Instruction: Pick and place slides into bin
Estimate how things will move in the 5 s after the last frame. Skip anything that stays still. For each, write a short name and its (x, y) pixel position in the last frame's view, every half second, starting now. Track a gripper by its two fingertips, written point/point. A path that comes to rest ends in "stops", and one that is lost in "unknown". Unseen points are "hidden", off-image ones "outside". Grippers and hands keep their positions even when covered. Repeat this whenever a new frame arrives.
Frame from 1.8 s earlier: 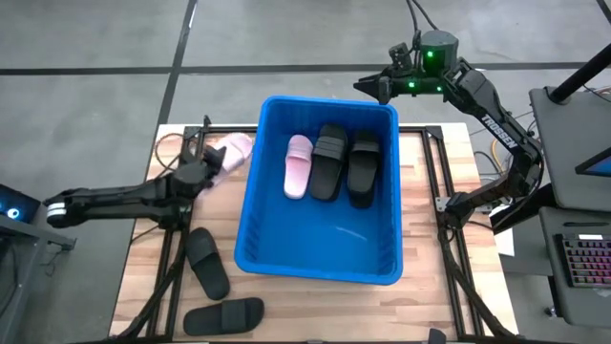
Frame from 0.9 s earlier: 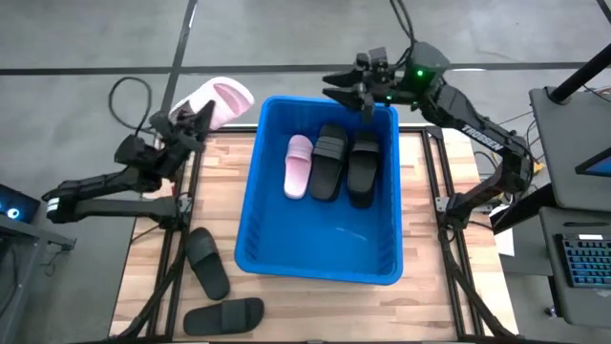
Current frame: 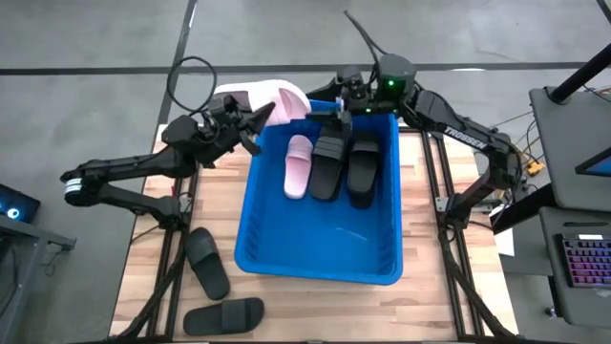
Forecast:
pink slide: (262, 102) (265, 101) (266, 100) (279, 105) (289, 114) (295, 125) (301, 131) (303, 132) (304, 132) (303, 134) (302, 137)
robot's left gripper: (260, 97)/(260, 97) (263, 95)/(263, 95) (263, 95)/(263, 95) (253, 90)/(259, 100) (239, 92)/(251, 111) (269, 103)/(280, 122) (281, 110)/(287, 125) (297, 112)/(301, 122) (304, 114)/(304, 115) (294, 103)/(294, 103) (294, 120)/(294, 120)
robot's right gripper: (307, 113)/(308, 96) (301, 114)/(302, 99) (302, 105)/(302, 103) (310, 105)/(310, 104) (327, 107)/(327, 106) (331, 116)/(331, 116) (333, 119)/(333, 120) (333, 121)/(334, 121) (333, 122)/(333, 122) (342, 103)/(344, 103) (352, 84)/(353, 83)

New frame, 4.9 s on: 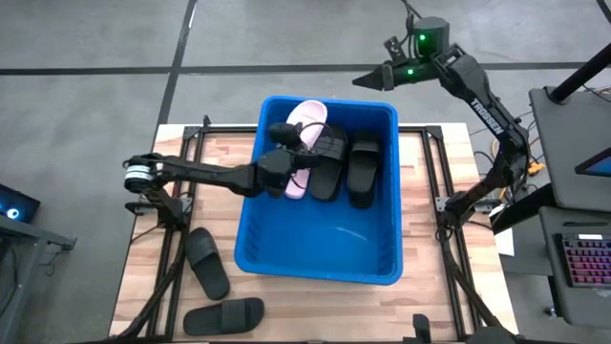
pink slide: (302, 136) (301, 142) (301, 149) (291, 157) stops
robot's left gripper: (294, 118)/(294, 118) (293, 120)/(293, 120) (297, 131)/(297, 131) (290, 135)/(290, 135) (291, 137)/(291, 137) (293, 137)/(293, 137) (289, 133)/(295, 143) (284, 129)/(291, 150) (286, 134)/(296, 156) (263, 150)/(258, 167) (238, 188)/(228, 189)
robot's right gripper: (352, 83)/(353, 83) (352, 85)/(353, 84) (352, 85)/(353, 84) (352, 85)/(353, 84) (352, 85)/(353, 84) (352, 85)/(353, 84) (352, 85)/(353, 84) (352, 85)/(353, 84) (352, 85)/(353, 84) (351, 88)/(352, 86) (346, 96)/(347, 93)

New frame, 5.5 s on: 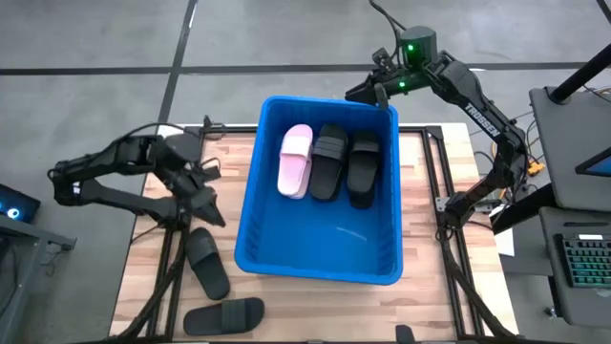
black slide: (207, 264) (207, 264) (207, 264) (207, 264) (207, 264) (207, 264) (206, 264) (199, 264) (184, 271) (197, 260) (217, 245)
robot's left gripper: (220, 219)/(224, 218) (201, 219)/(216, 231) (195, 238)/(209, 257) (189, 249)/(203, 270) (189, 258)/(203, 279) (183, 252)/(199, 269) (185, 252)/(197, 264) (193, 256)/(193, 256) (187, 265)/(187, 265) (180, 275)/(180, 275) (213, 225)/(213, 225)
robot's right gripper: (345, 98)/(346, 95) (345, 99)/(345, 95) (344, 99)/(345, 96) (344, 99)/(345, 96) (344, 99)/(345, 96) (344, 98)/(345, 95) (341, 99)/(343, 96) (337, 108)/(338, 104) stops

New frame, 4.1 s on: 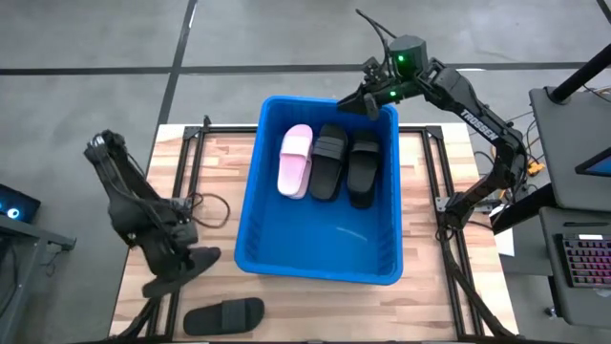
black slide: (181, 272) (201, 257) (221, 242) (241, 226) (299, 213) (322, 207) (322, 210) (314, 214) (306, 217) (299, 218) (297, 216)
robot's left gripper: (186, 265)/(186, 265) (184, 271)/(184, 271) (220, 216)/(220, 216) (252, 200)/(252, 200) (314, 193)/(314, 193) (340, 190)/(340, 190) (338, 193)/(338, 193) (330, 197)/(330, 197) (321, 201)/(321, 201) (313, 202)/(313, 202) (311, 200)/(311, 200)
robot's right gripper: (337, 109)/(338, 105) (337, 109)/(338, 105) (337, 108)/(338, 106) (335, 107)/(336, 106) (347, 96)/(348, 95) (369, 86)/(369, 82) (369, 91)/(369, 87) stops

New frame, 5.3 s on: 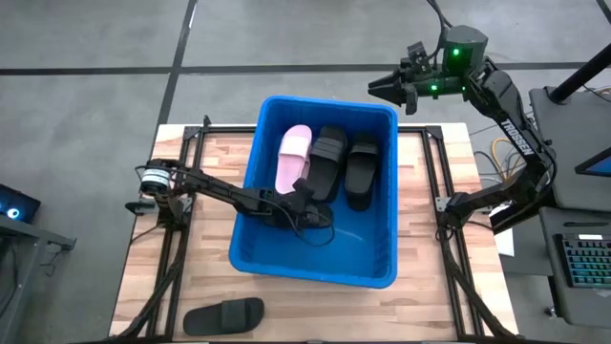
robot's left gripper: (312, 199)/(311, 200) (313, 194)/(306, 206) (314, 192)/(307, 207) (307, 190)/(298, 205) (289, 173)/(289, 195) (261, 219)/(262, 230) (220, 281)/(224, 294) (200, 310)/(216, 320) (213, 320)/(230, 327) (233, 328)/(246, 332) (240, 324)/(248, 327)

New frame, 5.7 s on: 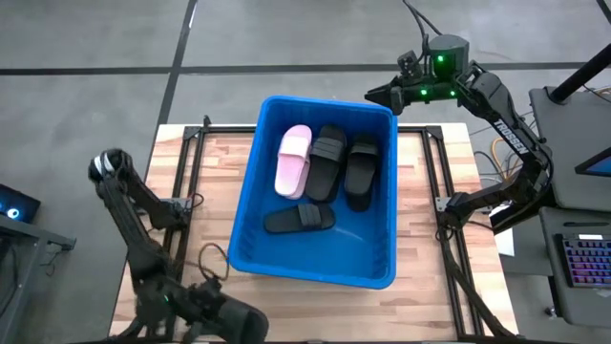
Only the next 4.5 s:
black slide: (225, 316) (194, 236) (243, 188) (287, 191) (324, 199) (307, 231) (296, 242) (299, 248) (301, 253) (301, 254)
robot's left gripper: (230, 337)/(229, 337) (203, 251)/(203, 251) (251, 196)/(251, 196) (307, 184)/(307, 184) (338, 198)/(338, 198) (329, 229)/(329, 229) (313, 238)/(313, 238) (314, 250)/(314, 250) (316, 254)/(318, 254) (308, 257)/(316, 257)
robot's right gripper: (364, 97)/(367, 94) (364, 97)/(367, 94) (370, 83)/(375, 79) (375, 77)/(381, 71) (378, 64)/(385, 57) (374, 65)/(380, 59) stops

